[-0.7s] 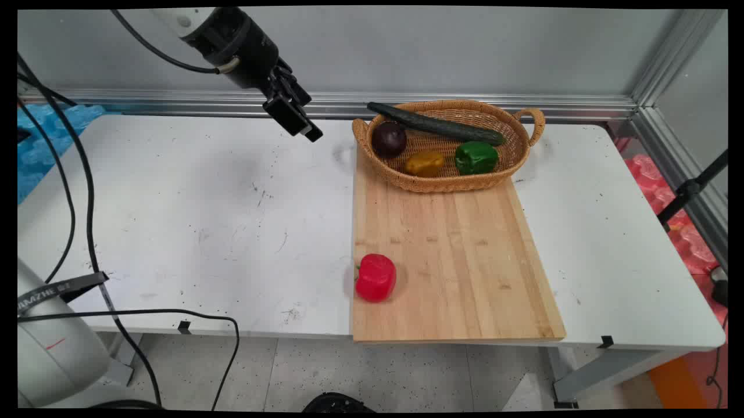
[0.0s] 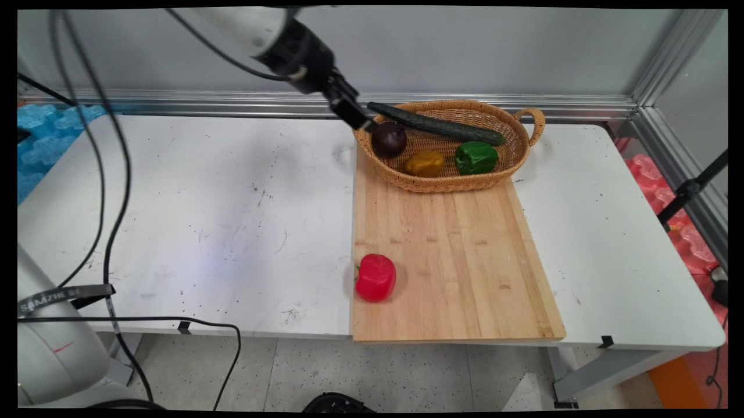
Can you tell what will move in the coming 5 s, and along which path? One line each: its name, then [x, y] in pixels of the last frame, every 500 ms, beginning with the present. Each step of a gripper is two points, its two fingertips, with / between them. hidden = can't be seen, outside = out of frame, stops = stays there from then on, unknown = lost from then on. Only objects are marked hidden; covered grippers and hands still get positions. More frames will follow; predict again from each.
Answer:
yellow potato: [425, 163] [425, 163] [425, 163] [425, 163] [427, 153] [430, 140] [444, 135] [457, 149] [468, 175] [480, 194] [485, 211]
black robot gripper: [370, 128]/[355, 99] [402, 145]/[389, 118] [431, 160]/[419, 136] [434, 169]/[422, 149] [435, 160]/[425, 143] [438, 147]/[429, 131] [450, 144]/[441, 126] [463, 160]/[453, 140] [474, 186]/[465, 164] [486, 204]/[477, 184] [493, 224]/[483, 200]

